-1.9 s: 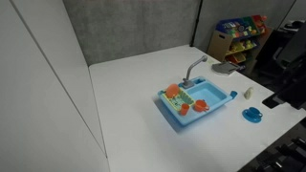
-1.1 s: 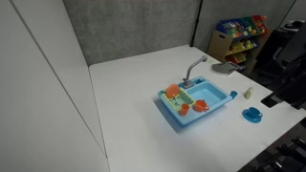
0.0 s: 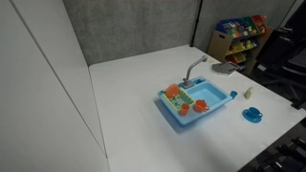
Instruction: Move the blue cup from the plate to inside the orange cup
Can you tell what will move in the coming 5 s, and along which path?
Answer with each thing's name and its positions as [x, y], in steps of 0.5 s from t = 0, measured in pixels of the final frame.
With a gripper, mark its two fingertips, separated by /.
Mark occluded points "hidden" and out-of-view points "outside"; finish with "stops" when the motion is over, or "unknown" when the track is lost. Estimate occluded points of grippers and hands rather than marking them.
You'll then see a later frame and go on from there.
gripper: [274, 69]/[257, 77] [273, 62]/[255, 65] [276, 60]/[256, 61] [272, 60]/[253, 61] [267, 64]/[249, 65] [264, 68]/[246, 69] [259, 72]/[241, 72] [259, 72]/[241, 72] [260, 75]/[242, 76] [261, 78]/[245, 79] [259, 79]/[244, 81]

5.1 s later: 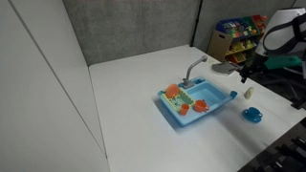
gripper: [258, 81]/[243, 83] [258, 86]/[244, 89] [257, 88]/[244, 91] [256, 88]/[244, 91] [260, 92]/[250, 96] [264, 97]/[254, 102] [265, 102]/[255, 106] [265, 105]/[255, 110] [262, 106]/[253, 111] [257, 109]/[255, 111] [256, 108]/[256, 108]

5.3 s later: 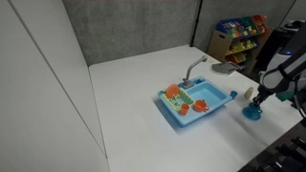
blue cup with handle: [254, 109] [255, 104] [254, 98] [252, 90] [252, 83] [252, 83] [249, 81] [242, 81] [237, 85] [231, 89] [225, 93]
gripper: [257, 106]/[256, 107] [258, 102]/[258, 102] [257, 96]/[256, 96] [254, 89]/[254, 89] [255, 81]/[254, 81] [255, 82]/[254, 82] [252, 80]/[251, 80] [245, 80]/[244, 80] [238, 81]/[237, 81] [231, 85]/[230, 86] [227, 90]/[226, 91]

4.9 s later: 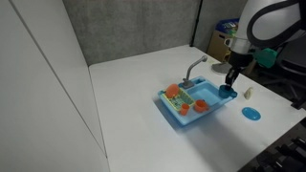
blue cup with handle: [227, 92] [219, 94] [211, 95] [208, 97] [208, 98] [207, 99] [208, 101] [208, 102] [207, 103] [206, 102] [204, 100]
gripper: [228, 89]/[228, 90] [221, 91]/[221, 92] [213, 92]/[213, 92] [211, 94]/[210, 94] [209, 96]/[209, 97] [209, 96]/[208, 96] [210, 98]/[209, 99] [210, 100]/[209, 100] [209, 100]/[209, 101] [208, 100]/[208, 100] [207, 97]/[206, 97]

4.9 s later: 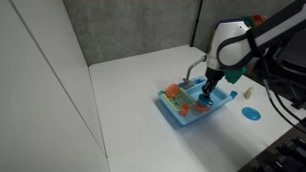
gripper: [207, 97]/[207, 98] [206, 96]/[206, 96] [207, 97]/[206, 97] [207, 99]/[206, 99] [206, 99]/[206, 100] [206, 99]/[205, 100] [205, 99]/[205, 99] [205, 99]/[205, 100] [207, 97]/[202, 101] [212, 90]/[204, 96] [219, 79]/[209, 84]

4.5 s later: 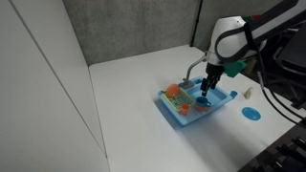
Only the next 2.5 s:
gripper: [213, 89]/[204, 96] [219, 78]/[210, 83] [236, 68]/[225, 74] [262, 66]/[251, 72] [294, 54]/[281, 60] outside/[296, 48]

